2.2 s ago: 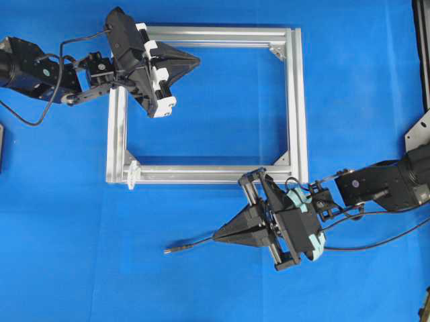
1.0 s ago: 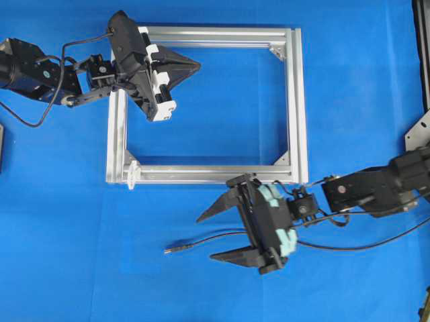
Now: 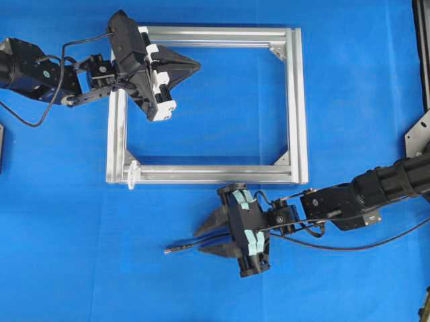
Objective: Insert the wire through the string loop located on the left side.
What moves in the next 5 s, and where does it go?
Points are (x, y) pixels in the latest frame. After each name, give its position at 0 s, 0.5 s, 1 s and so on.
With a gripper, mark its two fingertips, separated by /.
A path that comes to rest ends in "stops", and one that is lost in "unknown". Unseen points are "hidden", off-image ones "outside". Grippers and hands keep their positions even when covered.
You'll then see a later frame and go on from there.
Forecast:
black wire with plug: (298, 243) (297, 244) (297, 244) (297, 244) (297, 244) (297, 244) (296, 229) (292, 215) (286, 209) (280, 203) (279, 203)
robot's right gripper: (200, 253)/(197, 237) (196, 247)/(196, 246) (196, 248)/(196, 247) (198, 248)/(198, 247) (198, 248)/(198, 247) (198, 248)/(198, 247) (198, 236)/(198, 235) (195, 173)/(195, 172) (188, 171)/(188, 170) (168, 174)/(168, 174) (168, 175)/(168, 174)

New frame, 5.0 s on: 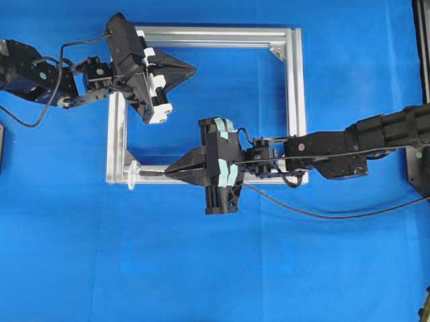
black wire with plug: (279, 203) (279, 203) (278, 203) (269, 206) (259, 210) stops
robot's left gripper: (196, 68)/(197, 70) (196, 68)/(197, 71) (196, 68)/(197, 71) (196, 68)/(197, 70) (196, 68)/(197, 71) (149, 77)/(150, 79) (108, 89)/(109, 92) (112, 144)/(112, 147) (109, 168)/(108, 171) (110, 155)/(105, 186) (111, 148)/(103, 194)
robot's right gripper: (168, 175)/(168, 174) (168, 176)/(168, 175) (168, 176)/(168, 175) (142, 182)/(142, 181) (127, 184)/(127, 183) stops

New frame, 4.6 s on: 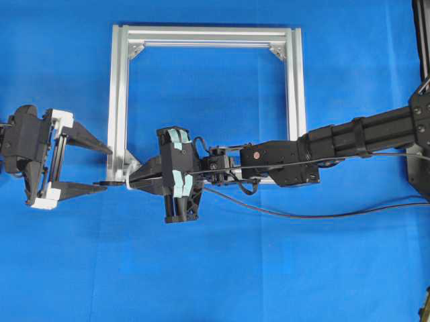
black wire with plug: (259, 209) (259, 209) (259, 209) (259, 209) (259, 209) (259, 208) (257, 207) (255, 206) (251, 206) (243, 207) (237, 206)
robot's left gripper: (111, 149)/(104, 192) (111, 148)/(103, 194) (114, 151)/(106, 196) (123, 155)/(116, 199) (122, 156)/(115, 198) (120, 175)/(119, 181) (120, 175)/(119, 181) (120, 174)/(119, 180) (107, 170)/(106, 176) (89, 170)/(88, 175) (75, 168)/(74, 174)
robot's right gripper: (127, 183)/(127, 183) (127, 184)/(127, 183) (127, 183)/(127, 182) (127, 184)/(127, 183) (127, 184)/(127, 183) (127, 182)/(127, 182) (128, 186)/(128, 178) (146, 211)/(146, 167) (204, 209)/(201, 164) (217, 206)/(213, 162) (216, 207)/(213, 162)

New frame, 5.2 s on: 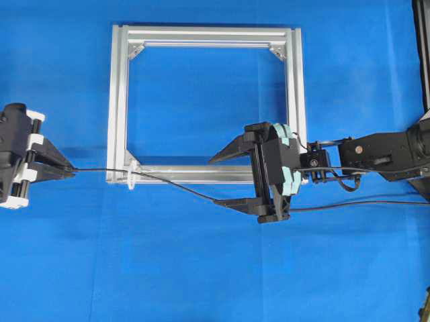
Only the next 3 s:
black wire with plug: (236, 206) (241, 210) (245, 207) stops
robot's left gripper: (74, 170)/(73, 175) (82, 174)/(81, 179) (83, 168)/(80, 186) (85, 160)/(80, 194) (82, 152)/(73, 189) (80, 128)/(75, 166) (79, 110)/(79, 148)
robot's right gripper: (216, 207)/(212, 162) (214, 207)/(210, 162) (214, 208)/(210, 163) (212, 208)/(208, 163) (204, 208)/(200, 159) (200, 189)/(197, 141) (196, 161)/(198, 114)

